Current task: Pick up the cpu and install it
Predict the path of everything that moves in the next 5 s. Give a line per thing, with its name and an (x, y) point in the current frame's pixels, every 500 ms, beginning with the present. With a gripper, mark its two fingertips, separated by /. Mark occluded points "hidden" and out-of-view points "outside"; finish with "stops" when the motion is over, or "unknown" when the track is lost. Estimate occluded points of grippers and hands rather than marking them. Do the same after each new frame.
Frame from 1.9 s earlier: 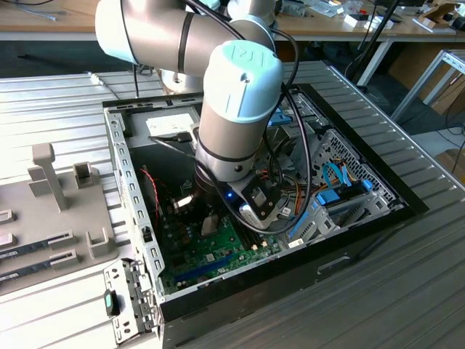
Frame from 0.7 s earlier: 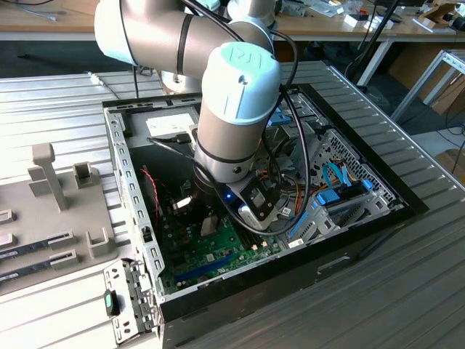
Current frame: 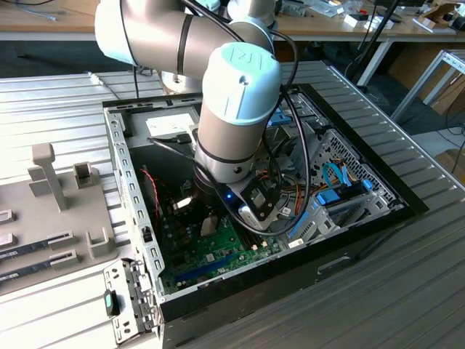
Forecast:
gripper: (214, 226)/(199, 230) (213, 223)/(198, 227) (213, 223)/(198, 228) (213, 223)/(198, 228) (215, 223)/(196, 228) (216, 221)/(197, 227) (215, 221)/(197, 226) (212, 222)/(206, 224) (225, 215)/(225, 215) (228, 196)/(228, 197) (226, 193)/(226, 193)

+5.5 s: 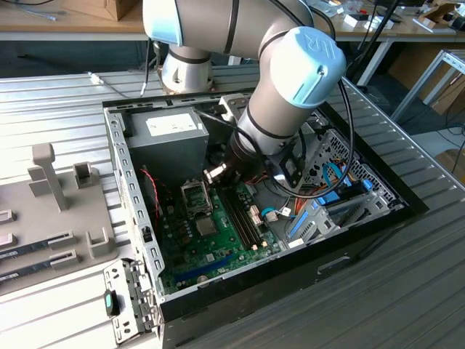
gripper: (225, 190)/(225, 190) (222, 184)/(222, 184) (220, 177)/(220, 177) (215, 176)/(215, 176) (214, 178)/(213, 178) stops

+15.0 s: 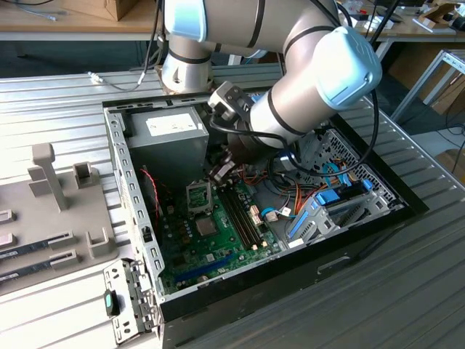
metal CPU socket cover frame: (199, 198) (199, 198) (198, 198) (199, 199) (199, 200) (200, 202) (200, 203) (203, 213) (206, 226) stops
gripper: (209, 175)/(209, 175) (210, 176)/(210, 176) (210, 174)/(210, 174) (211, 176)/(211, 176) (213, 179)/(213, 180) (214, 182)/(214, 182) (215, 185)/(215, 185) (217, 188)/(216, 188) (217, 188)/(216, 188) (218, 189)/(217, 190) (227, 189)/(227, 189)

